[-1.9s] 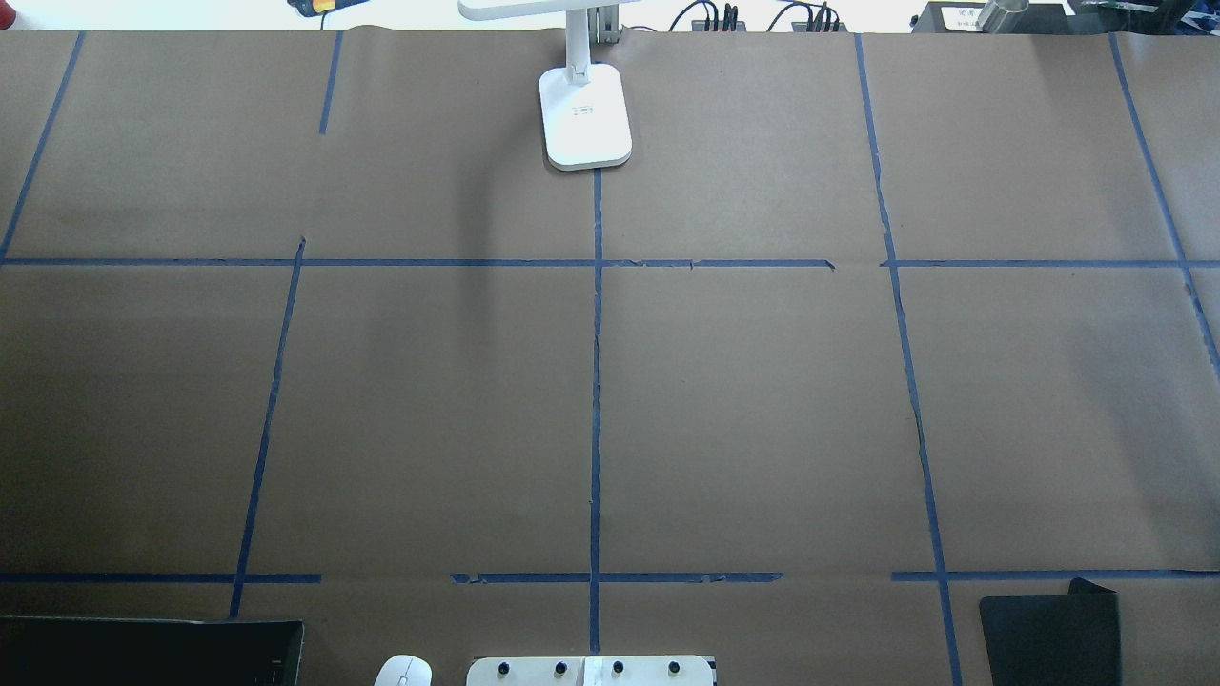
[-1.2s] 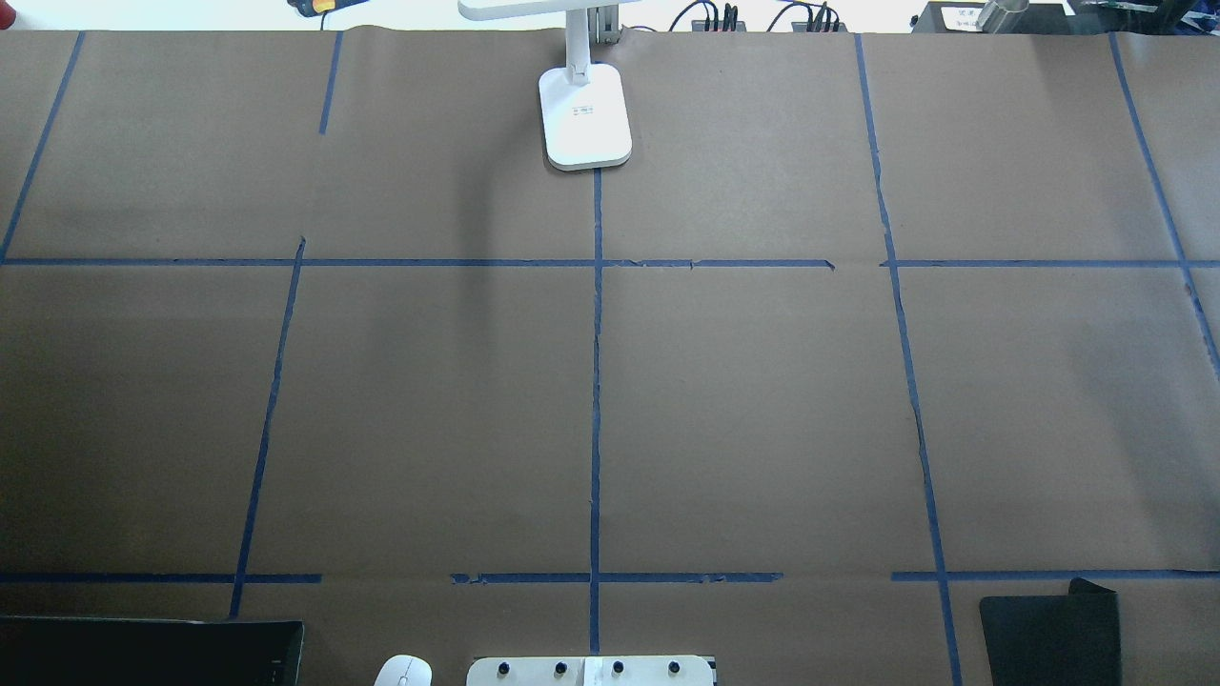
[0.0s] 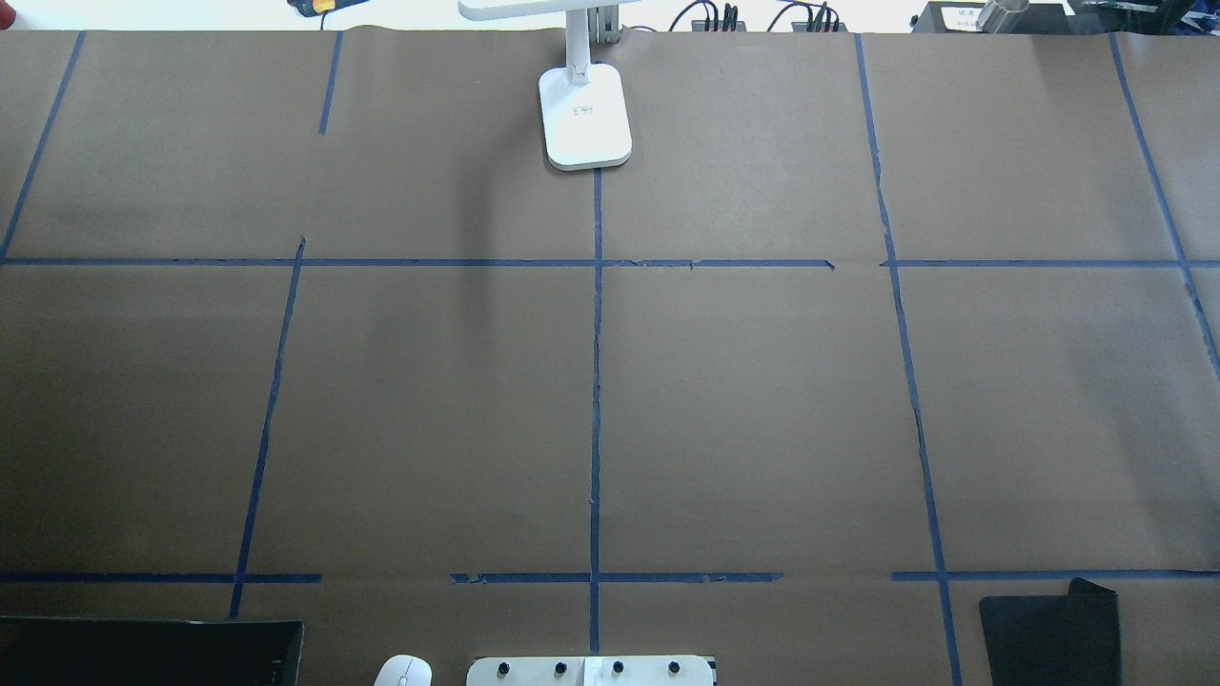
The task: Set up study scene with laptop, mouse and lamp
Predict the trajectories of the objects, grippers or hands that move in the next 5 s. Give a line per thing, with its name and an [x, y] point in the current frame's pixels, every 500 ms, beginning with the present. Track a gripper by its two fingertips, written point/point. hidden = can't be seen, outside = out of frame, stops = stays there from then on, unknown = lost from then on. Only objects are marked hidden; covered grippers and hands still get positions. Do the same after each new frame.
grey laptop: [149, 659] [149, 659] [149, 659] [149, 659] [149, 659] [149, 659] [149, 659] [149, 659] [149, 659] [162, 649] [176, 618]
robot's left gripper: outside outside/[0, 410] outside [3, 499]/outside [16, 535]/outside [32, 570]/outside [55, 569]/[6, 668] [68, 582]/[23, 676] [81, 606]/[55, 663] [88, 617]/[85, 623] [91, 550]/[89, 556]

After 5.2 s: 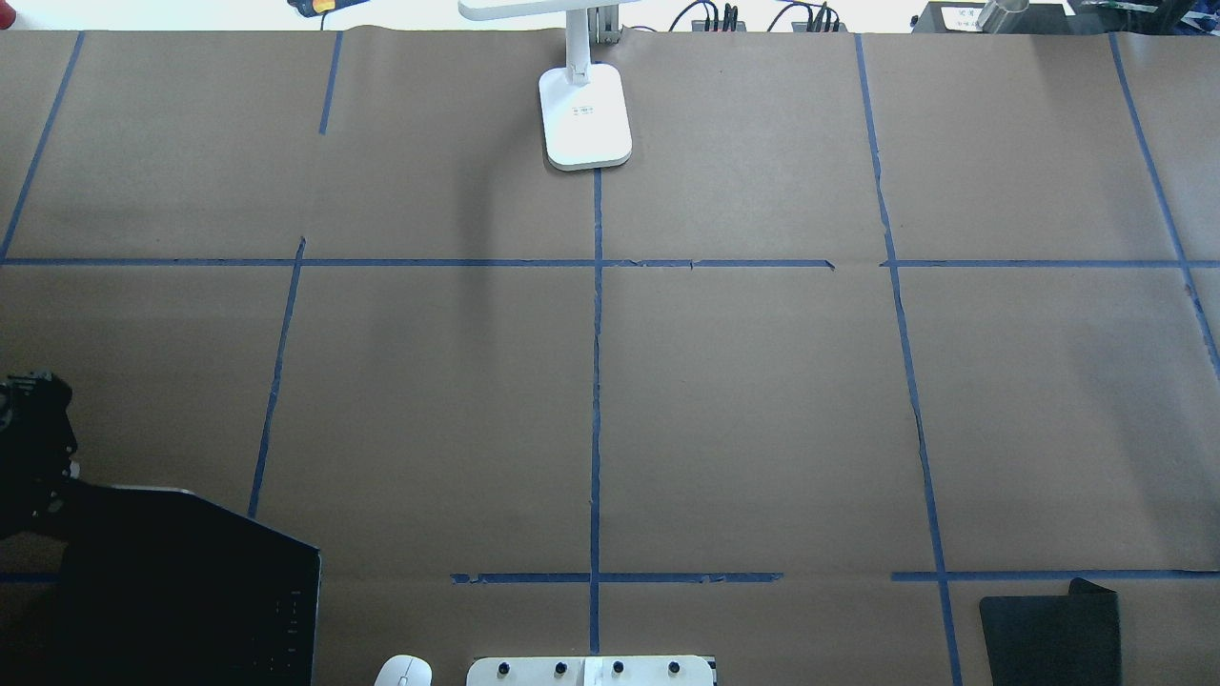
grey laptop: [183, 600] [227, 530] [296, 429] [385, 325] [472, 248] [514, 241] [510, 267] stops
robot's left gripper: [89, 503]/[86, 509] [127, 414]/[125, 420] [222, 304]/[220, 309] [331, 215]/[330, 220] [447, 129]/[448, 134] [503, 140]/[504, 145] [510, 179]/[511, 184] [516, 166]/[519, 196] [486, 120]/[498, 201] [334, 168]/[352, 246] [136, 206]/[173, 270]

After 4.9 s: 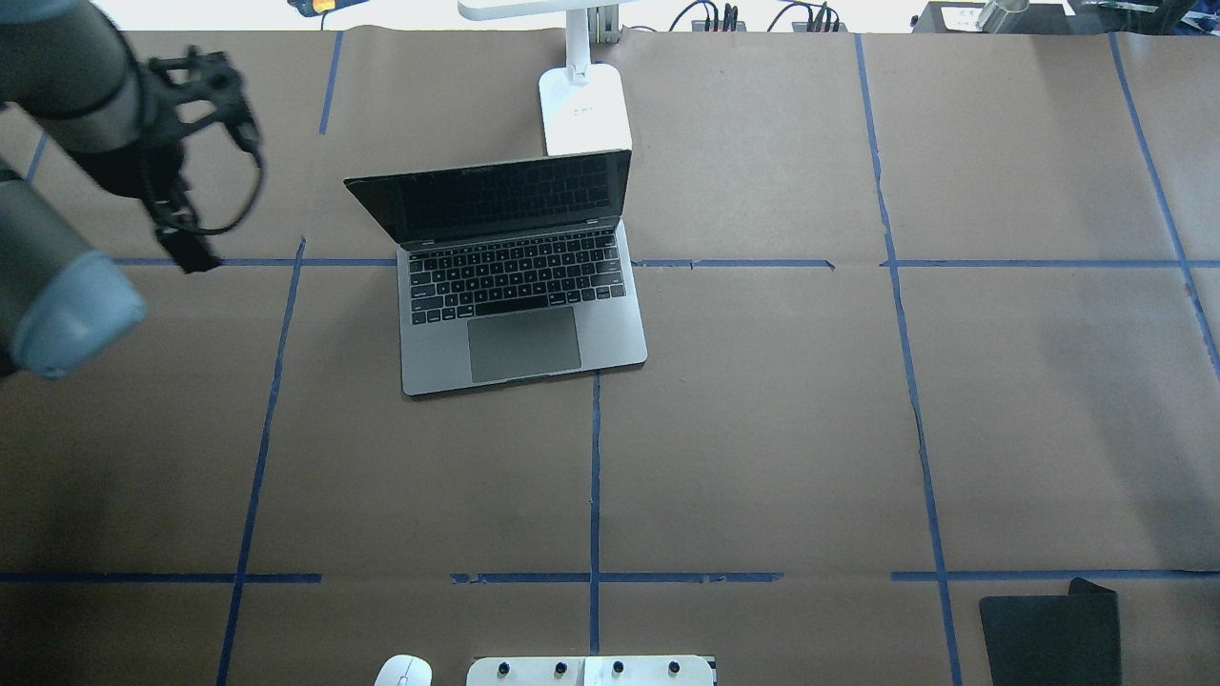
black mouse pad: [1052, 650] [1052, 650] [1052, 650] [1052, 650] [1052, 650] [1052, 650] [1052, 650] [1052, 650] [1047, 648] [1006, 591] [953, 519]
robot's left gripper: [179, 199]/[211, 267] outside/[58, 297] outside/[5, 318] outside outside stops
robot's right gripper: outside [1212, 329]/outside [1137, 399]/[1202, 403] [1135, 502]/[1198, 514] [1112, 570]/[1182, 581] [1079, 603]/[1151, 613] [1068, 624]/[1133, 632] [1077, 629]/[1118, 634] [1092, 628]/[1093, 628] [1057, 577]/[1058, 578] [1008, 488]/[1009, 489]

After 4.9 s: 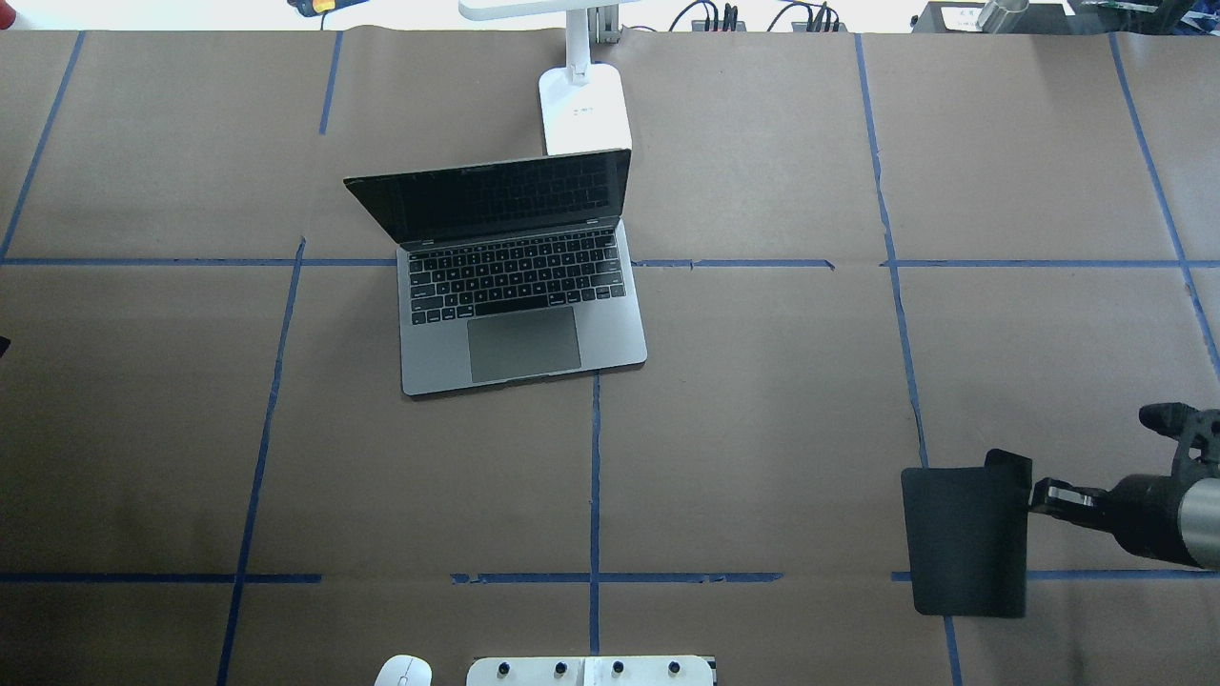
black mouse pad: [968, 537] [882, 437] [778, 335] [718, 281] [717, 271] stops
robot's left gripper: outside/[1, 353] outside/[6, 347] outside/[7, 347] outside/[8, 347] outside/[11, 345] outside/[35, 339] [78, 361]/[149, 377] [193, 459]/[267, 478] [271, 588]/[347, 613] outside outside
robot's right gripper: [1015, 502]/[1016, 502] [942, 411]/[942, 412] [824, 303]/[825, 303] [756, 240]/[757, 240] [760, 234]/[773, 240] [798, 218]/[856, 229] [958, 233]/[1035, 222] [1187, 259]/outside outside outside outside

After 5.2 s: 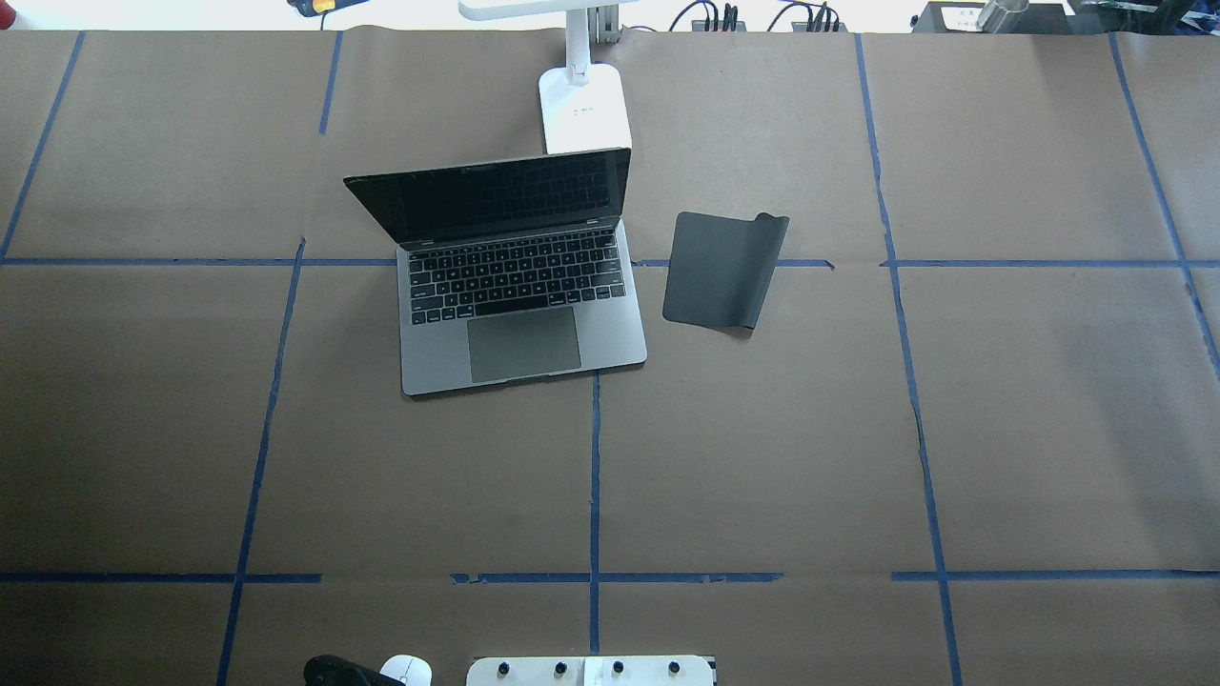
white computer mouse: [402, 678] [402, 678] [407, 678] [411, 674] [414, 666] [416, 659] [428, 605] [482, 513] [583, 422] [700, 338] [718, 310]
robot's left gripper: outside outside outside outside outside outside [395, 647]/[448, 663] [444, 547]/[498, 561] [563, 431]/[616, 441] [679, 345]/[729, 352] [723, 295]/[770, 299]

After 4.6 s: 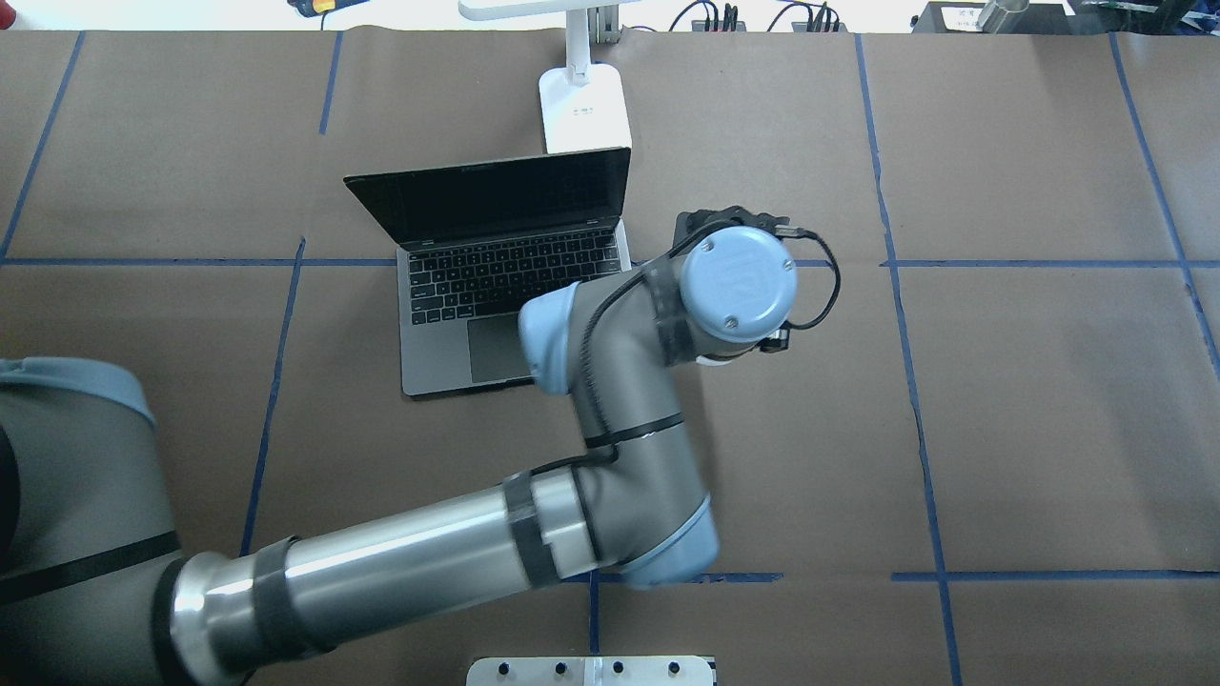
white computer mouse: [717, 326] [718, 307] [720, 289] hidden hidden [719, 284] stops
robot's left gripper: [689, 337]/[739, 343] [720, 290]/[768, 295] [705, 283]/[750, 286] [711, 296]/[765, 300] [726, 299]/[797, 304] [672, 298]/[745, 304] [513, 305]/[586, 324] [317, 269]/[384, 300] [91, 222]/[147, 263] outside outside

